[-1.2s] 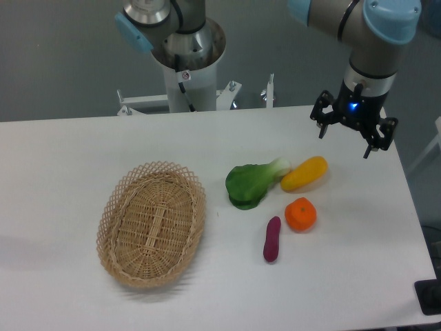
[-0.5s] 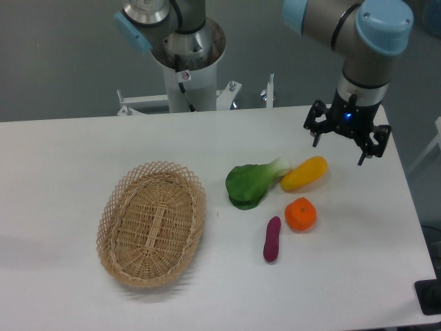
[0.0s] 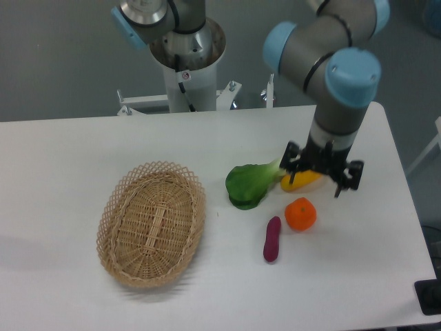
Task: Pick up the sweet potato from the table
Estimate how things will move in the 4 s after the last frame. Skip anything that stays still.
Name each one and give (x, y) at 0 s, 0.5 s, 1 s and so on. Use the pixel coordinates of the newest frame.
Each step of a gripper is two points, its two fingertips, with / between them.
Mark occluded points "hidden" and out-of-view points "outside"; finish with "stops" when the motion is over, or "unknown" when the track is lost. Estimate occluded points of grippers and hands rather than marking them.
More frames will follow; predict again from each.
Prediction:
purple sweet potato: (272, 239) (272, 239) (272, 239) (273, 239) (274, 240) (284, 240) (295, 227) (306, 200) (311, 187)
gripper: (334, 191)/(293, 179) (309, 237)/(270, 227) (293, 239)/(257, 230) (290, 241)/(257, 233) (281, 241)/(272, 239) (296, 246)/(286, 243) (296, 230)/(285, 227) (318, 194)/(306, 190) (319, 186)/(307, 182)

